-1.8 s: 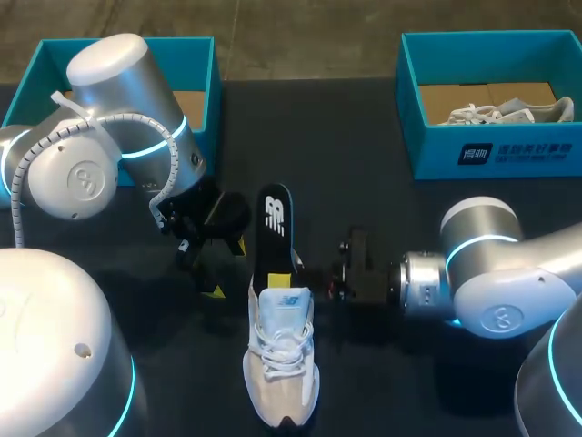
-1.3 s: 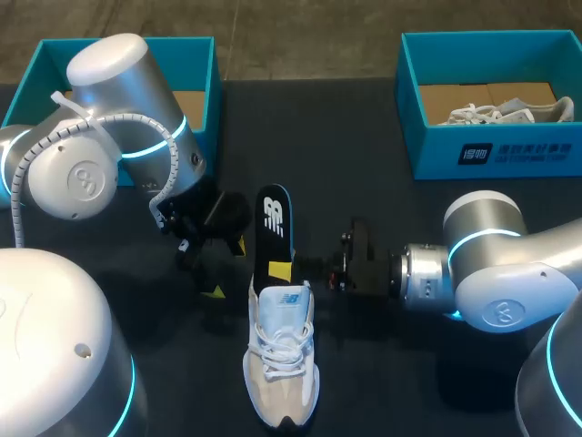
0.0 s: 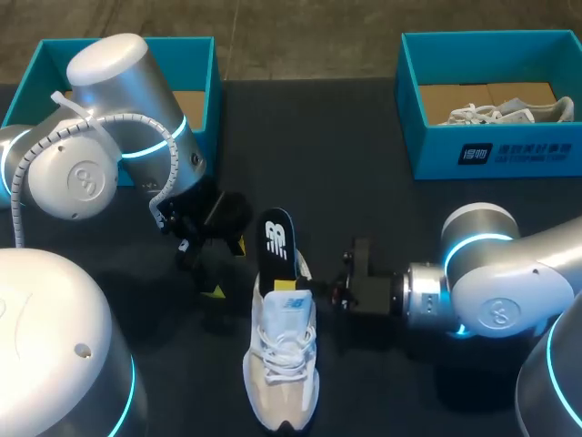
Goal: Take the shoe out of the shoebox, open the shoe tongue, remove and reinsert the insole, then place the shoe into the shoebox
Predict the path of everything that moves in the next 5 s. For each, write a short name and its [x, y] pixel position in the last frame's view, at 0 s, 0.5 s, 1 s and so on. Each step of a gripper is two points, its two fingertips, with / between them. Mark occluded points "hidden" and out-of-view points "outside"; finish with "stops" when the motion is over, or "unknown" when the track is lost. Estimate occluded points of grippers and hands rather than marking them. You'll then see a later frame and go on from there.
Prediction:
black insole: [280, 301] [275, 304] [275, 303] [278, 304] [279, 312] [278, 313] [277, 312] [279, 314] [281, 323] stops
robot's right gripper: [274, 288]/[274, 287] [265, 284]/[267, 280] [264, 271]/[266, 267] [273, 267]/[273, 266] [273, 281]/[274, 280] [267, 284]/[271, 279] [268, 273]/[272, 268] [273, 266]/[273, 265] [275, 281]/[275, 281] [270, 285]/[274, 282] [269, 277]/[274, 272]

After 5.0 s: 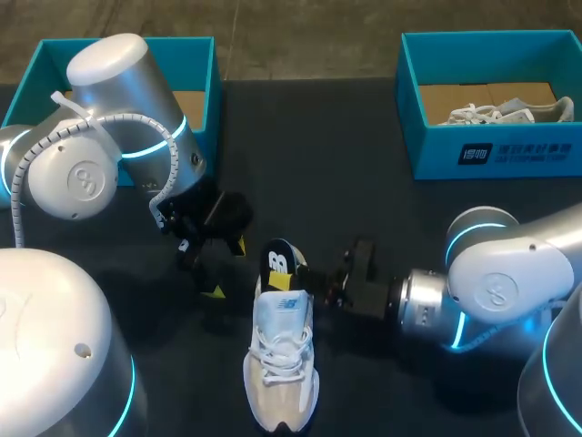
black insole: [281, 325] [281, 326] [282, 334] [281, 335] [281, 335] [281, 338] stops
robot's right gripper: [269, 277]/[274, 272] [280, 267]/[281, 266] [282, 280]/[283, 280] [273, 282]/[278, 279] [274, 272]/[279, 269] [281, 276]/[282, 276] [274, 280]/[280, 276] [270, 273]/[279, 266] [279, 264]/[287, 255] [302, 258]/[309, 245] [315, 253]/[316, 251]

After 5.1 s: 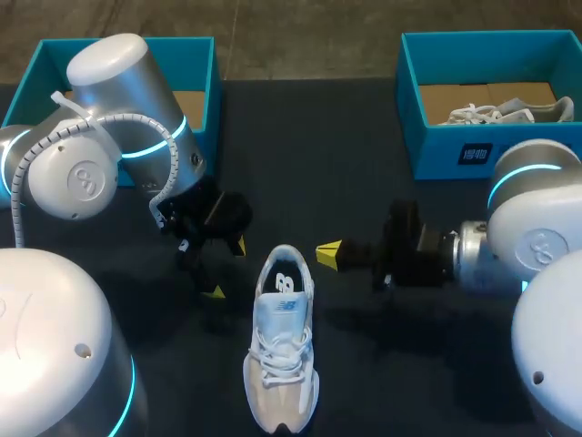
robot's left gripper: [238, 256]/[221, 295] [238, 256]/[221, 295] [228, 255]/[210, 293] [203, 250]/[184, 288] [195, 246]/[176, 285] [198, 244]/[178, 283] [198, 240]/[179, 278] [176, 222]/[155, 260] [153, 210]/[125, 247] [153, 208]/[125, 244] [137, 203]/[108, 238]
robot's right gripper: [316, 255]/[316, 255] [316, 250]/[316, 250] [317, 241]/[317, 241] [293, 243]/[293, 243] [298, 251]/[298, 251] [319, 248]/[319, 248] [315, 257]/[315, 257] [305, 263]/[305, 263] [297, 267]/[297, 267] [293, 268]/[293, 268] [289, 269]/[289, 269]

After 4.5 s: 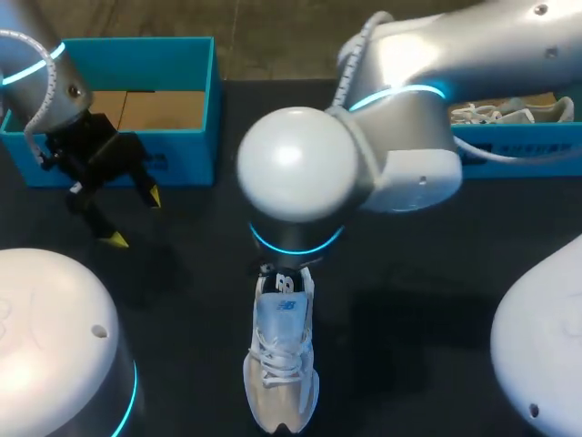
robot's left gripper: [153, 208]/[125, 244] [137, 203]/[108, 238] [137, 201]/[104, 235] stops
robot's right gripper: [293, 268]/[293, 268] [289, 269]/[289, 269] [285, 277]/[285, 277] [276, 282]/[276, 282] [278, 281]/[278, 281] [281, 289]/[281, 289] [289, 276]/[289, 276] [289, 291]/[289, 291] [284, 296]/[284, 296] [282, 299]/[282, 299] [286, 293]/[286, 293]

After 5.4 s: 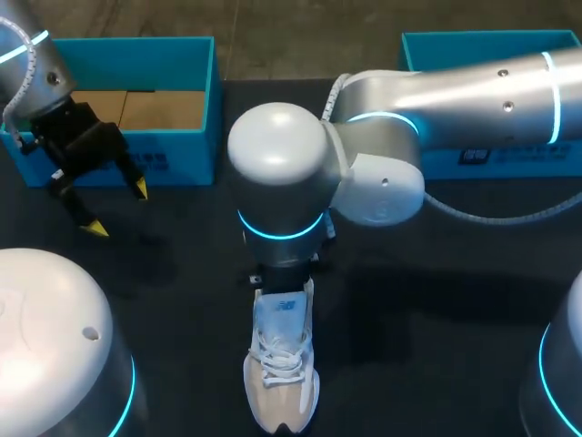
robot's right gripper: [285, 302]/[285, 302] [271, 309]/[294, 306] [253, 316]/[304, 309] [248, 324]/[301, 314] [249, 324]/[302, 312] [254, 318]/[307, 304] [261, 325]/[316, 310] [254, 343]/[309, 324] [255, 343]/[309, 322] [275, 338]/[294, 330] [277, 318]/[297, 312]

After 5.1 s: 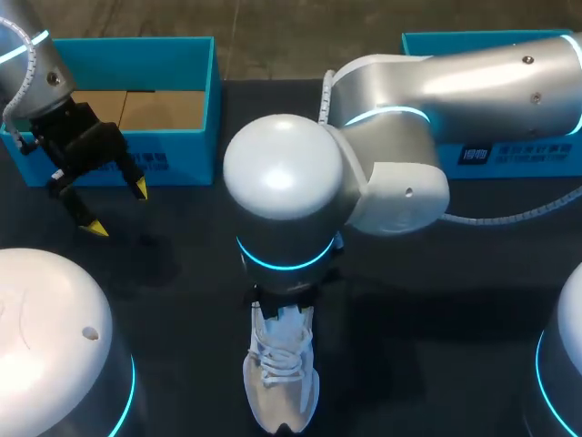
robot's right gripper: [277, 316]/[297, 310] [277, 314]/[295, 310] [272, 320]/[290, 317] [272, 319]/[290, 316] [268, 325]/[286, 323] [257, 307]/[284, 301] [245, 301]/[290, 270] [264, 300]/[287, 254] [284, 285]/[280, 238] [284, 272]/[279, 229] [285, 275]/[282, 232]

